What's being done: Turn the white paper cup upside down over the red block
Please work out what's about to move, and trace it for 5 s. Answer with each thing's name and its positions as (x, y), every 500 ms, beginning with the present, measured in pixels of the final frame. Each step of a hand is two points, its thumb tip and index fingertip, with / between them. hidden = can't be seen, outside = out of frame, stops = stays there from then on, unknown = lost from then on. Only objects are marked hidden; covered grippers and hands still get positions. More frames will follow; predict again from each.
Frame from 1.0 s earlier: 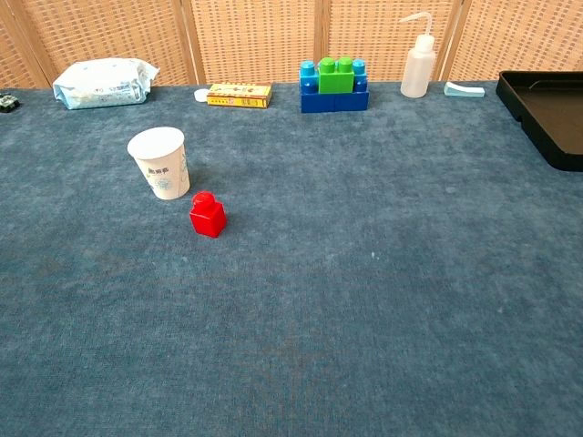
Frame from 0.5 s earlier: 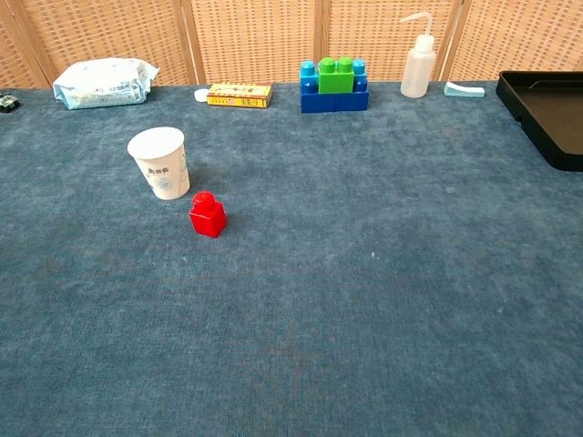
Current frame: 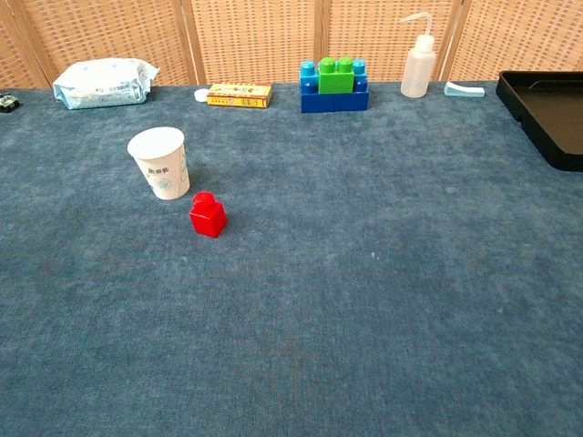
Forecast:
white paper cup: (160, 162) (160, 162) (160, 162) (160, 162) (160, 161) (156, 160) (145, 169) (115, 192) (101, 203) (104, 199) (107, 197)
five-fingered robot hand: outside (34, 141)/(57, 82) (113, 150)/(148, 95) (156, 157)/(184, 113) (164, 167)/(183, 134) (166, 164)/(175, 136) (152, 166)/(162, 133) (112, 181)/(136, 141) (99, 174)/(129, 129) (110, 199)/(143, 158) (116, 223)/(146, 182)

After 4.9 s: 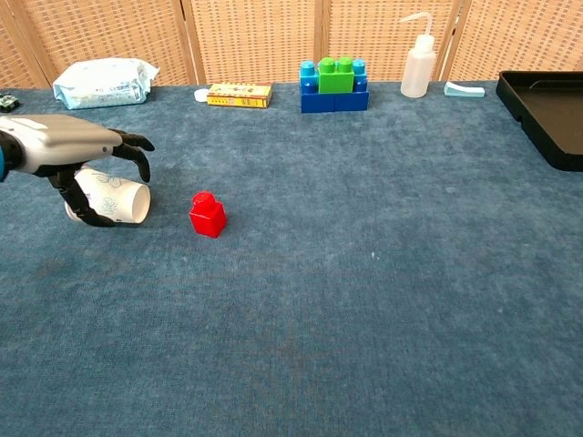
white paper cup: (107, 197) (107, 197) (106, 193) (123, 161) (157, 150) (193, 152) (218, 173) (211, 201) (206, 208) stops
five-fingered robot hand: (114, 224)/(147, 181) (126, 220)/(146, 188) (119, 218)/(144, 190) (139, 176)/(159, 140) (167, 146)/(177, 117) (200, 137)/(206, 111) (225, 158)/(232, 131) (215, 178)/(230, 145) (172, 166)/(194, 112) (142, 155)/(169, 86) outside

